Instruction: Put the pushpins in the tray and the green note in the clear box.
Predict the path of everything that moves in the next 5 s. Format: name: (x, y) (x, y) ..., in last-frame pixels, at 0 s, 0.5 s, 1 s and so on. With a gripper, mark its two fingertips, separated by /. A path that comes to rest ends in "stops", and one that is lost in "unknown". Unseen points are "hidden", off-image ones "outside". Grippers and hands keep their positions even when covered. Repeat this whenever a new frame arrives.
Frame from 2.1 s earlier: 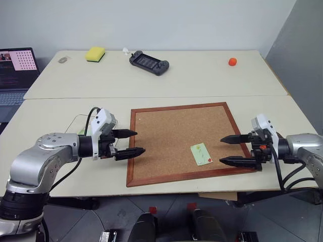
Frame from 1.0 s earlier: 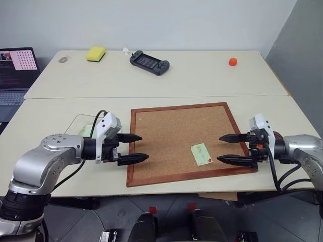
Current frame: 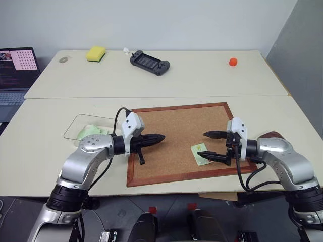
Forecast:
yellow pushpin: (198, 148) (198, 148) (198, 148) hidden hidden hidden hidden hidden (269, 142) (270, 141) hidden
left gripper: (165, 137)/(165, 136) (171, 150)/(171, 149) (173, 153)/(173, 152) (172, 155)/(172, 154) stops
right gripper: (197, 153)/(203, 134) (189, 154)/(195, 135) (187, 151)/(192, 138) (191, 145)/(191, 144) (193, 140)/(194, 139) (206, 130)/(207, 129) (251, 122)/(252, 121) (271, 133)/(272, 132) (266, 135)/(271, 133) (253, 130)/(270, 125) (215, 161)/(221, 141)

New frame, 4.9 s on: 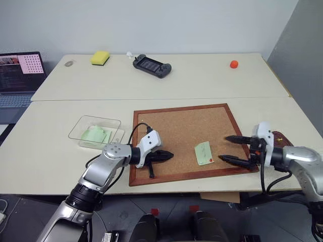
red pushpin: (211, 160) (210, 160) (210, 160) hidden hidden hidden hidden hidden hidden (273, 144) hidden
right gripper: (218, 156)/(225, 138) (206, 168)/(209, 149) (203, 162)/(205, 149) (207, 152)/(209, 144) (211, 142)/(212, 139) (242, 130)/(243, 128) (267, 128)/(268, 127) (271, 137)/(273, 136) (264, 135)/(281, 132) (260, 130)/(279, 122) (224, 151)/(231, 132)

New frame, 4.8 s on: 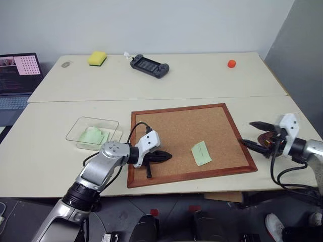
green paper note: (201, 153) (202, 154) (202, 154) (203, 157) (205, 148) (208, 138) (204, 139) (194, 141) (190, 140) (187, 142) (195, 134)
left gripper: (172, 157)/(172, 156) (173, 156)/(173, 155) (172, 157)/(172, 156) (172, 157)/(172, 156) (172, 157)/(172, 156) (175, 156)/(175, 154) (180, 137)/(183, 134) (190, 141)/(193, 139) (192, 144)/(195, 142) (188, 146)/(189, 145) (197, 137)/(197, 136)
right gripper: (239, 140)/(249, 124) (202, 168)/(204, 145) (198, 166)/(199, 154) (195, 164)/(196, 162) (196, 155)/(196, 153) (198, 145)/(198, 143) (195, 149)/(195, 147) (187, 154)/(186, 151) (183, 154)/(182, 151) (183, 149)/(183, 146) (209, 128)/(210, 126)

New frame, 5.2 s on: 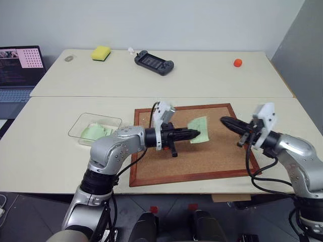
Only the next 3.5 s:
green paper note: (198, 130) (212, 133) (212, 140) (183, 120) (153, 100) (86, 107) (102, 130) (104, 132)
left gripper: (200, 133)/(200, 132) (213, 134)/(213, 133) (213, 141)/(213, 140) (184, 121)/(184, 120) (155, 102)/(154, 101) (87, 104)/(85, 104) (101, 116)/(91, 114) (110, 116)/(88, 114)
right gripper: (220, 119)/(221, 118) (272, 127)/(273, 125) (273, 136)/(275, 134) (240, 133)/(245, 124) (207, 129)/(215, 113) (180, 130)/(187, 111) (180, 131)/(188, 112) (184, 128)/(194, 111)

